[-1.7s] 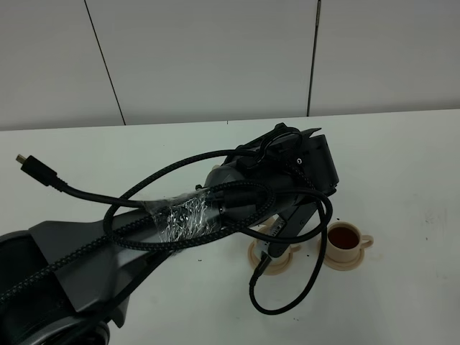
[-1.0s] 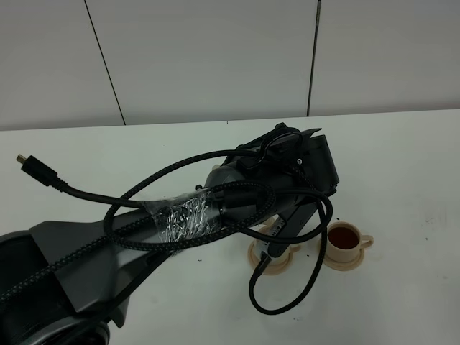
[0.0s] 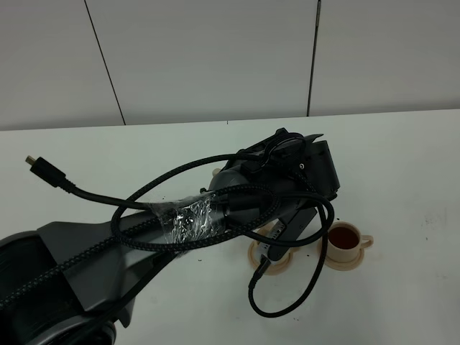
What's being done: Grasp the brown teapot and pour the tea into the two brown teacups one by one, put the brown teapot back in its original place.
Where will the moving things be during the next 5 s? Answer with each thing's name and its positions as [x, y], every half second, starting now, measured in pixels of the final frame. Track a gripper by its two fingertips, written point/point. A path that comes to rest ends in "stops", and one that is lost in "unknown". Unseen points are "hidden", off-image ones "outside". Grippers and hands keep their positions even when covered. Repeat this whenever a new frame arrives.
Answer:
brown teapot: [244, 198] [243, 196] [243, 194] [246, 192] [247, 191] [248, 191] [250, 192] [252, 195] stops
black robot gripper: [219, 185]/[228, 178] [218, 181]/[227, 174] [218, 179]/[226, 171] [220, 175]/[229, 167] [221, 173]/[230, 166] [223, 173]/[232, 166] [225, 174]/[235, 166] [227, 177]/[236, 170] [228, 178]/[237, 171] [231, 177]/[241, 170] [231, 176]/[241, 169]

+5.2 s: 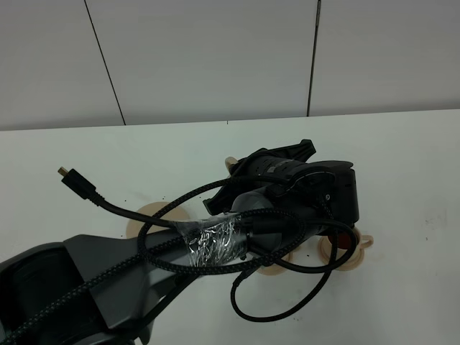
black robot gripper: [231, 175]/[240, 168] [231, 174]/[241, 167] [232, 172]/[241, 166] [233, 170]/[243, 164] [236, 171]/[245, 165] [236, 175]/[246, 169] [236, 175]/[246, 169] [240, 172]/[249, 166] [240, 172]/[249, 166] [241, 176]/[250, 170] [241, 180]/[250, 174]

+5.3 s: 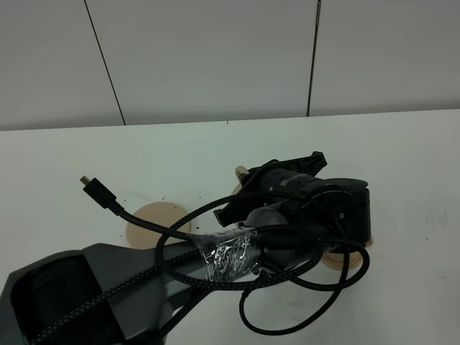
brown teapot: [259, 202] [257, 201] [253, 209] [248, 212] [243, 205] [239, 198] [236, 194] [235, 191] [235, 192] [237, 198] [238, 204]
black robot gripper: [241, 183]/[251, 177] [236, 182]/[246, 175] [227, 194]/[236, 187] [214, 209]/[220, 201] [208, 209]/[212, 202] [202, 206]/[206, 205] [200, 201]/[206, 208] [199, 202]/[207, 208] [199, 204]/[208, 210] [200, 207]/[207, 213] [201, 210]/[207, 217]

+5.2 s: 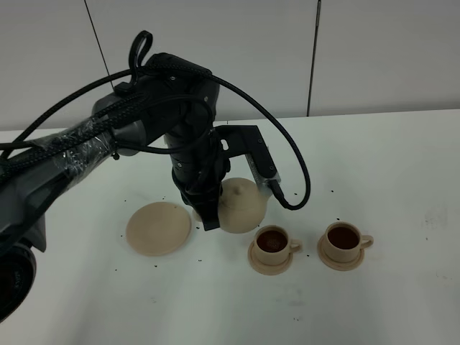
brown teapot: [239, 206] [232, 203] [211, 191] [160, 205] [139, 217] [148, 212] [152, 218] [153, 220] stops
black robot gripper: [201, 211]/[206, 218] [195, 210]/[200, 217] [177, 202]/[184, 209] [129, 222]/[138, 228] [109, 238]/[119, 243] [121, 234]/[131, 239] [126, 240]/[134, 244] [127, 242]/[136, 246] [123, 244]/[139, 250] [93, 241]/[115, 249] [33, 242]/[57, 249]

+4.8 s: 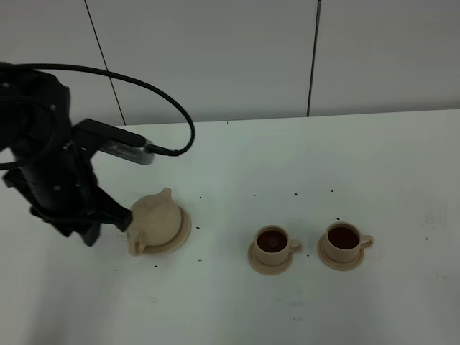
black robot gripper: [66, 236]/[90, 245] [0, 248]/[25, 252] outside outside outside outside outside outside outside outside outside

